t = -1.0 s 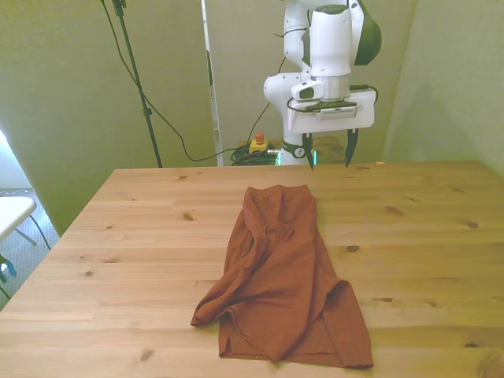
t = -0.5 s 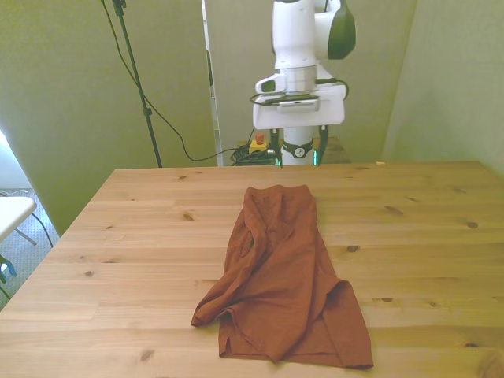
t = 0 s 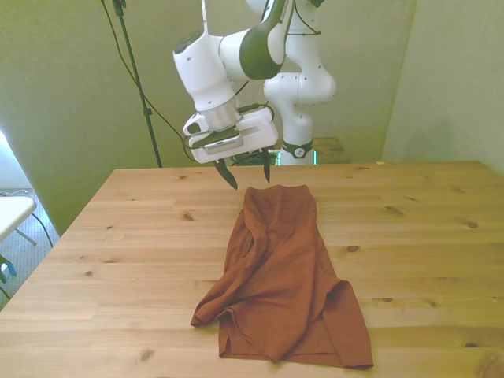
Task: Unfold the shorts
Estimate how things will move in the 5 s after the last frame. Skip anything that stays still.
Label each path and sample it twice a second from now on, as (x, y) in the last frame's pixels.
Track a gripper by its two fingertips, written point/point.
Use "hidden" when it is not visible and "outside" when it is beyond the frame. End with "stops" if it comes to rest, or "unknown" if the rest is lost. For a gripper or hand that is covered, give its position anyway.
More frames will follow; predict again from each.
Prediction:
rust-brown shorts: (284, 283) (284, 283) (284, 283) (284, 282) (284, 280) (284, 276) (292, 272) (296, 273) (297, 275) stops
gripper: (238, 185)/(267, 179) (249, 195)/(275, 183) (261, 200)/(285, 184) (267, 197)/(279, 189) (272, 194)/(275, 192) (281, 180)/(281, 180) (330, 165)/(330, 165) (342, 177)/(346, 173) (369, 179)/(384, 163) (338, 193)/(370, 175) (239, 224)/(278, 222)

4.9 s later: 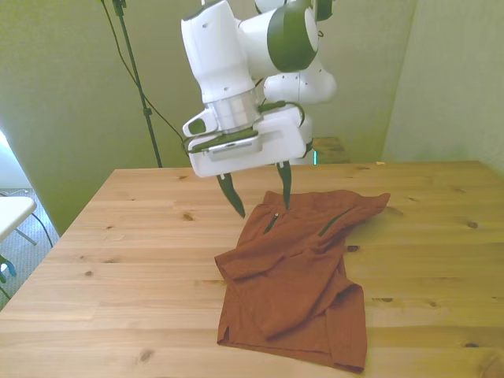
rust-brown shorts: (298, 276) (298, 276) (298, 276) (299, 276) (300, 276) (300, 276) (301, 276) (317, 277) (347, 285) stops
gripper: (246, 213)/(285, 207) (224, 236)/(255, 243) (227, 259)/(259, 266) (237, 263)/(265, 265) (240, 258)/(251, 258) (249, 255)/(249, 255) (312, 235)/(312, 235) (417, 249)/(417, 249) (493, 274)/(493, 274) (489, 274)/outside (358, 226)/(389, 224)

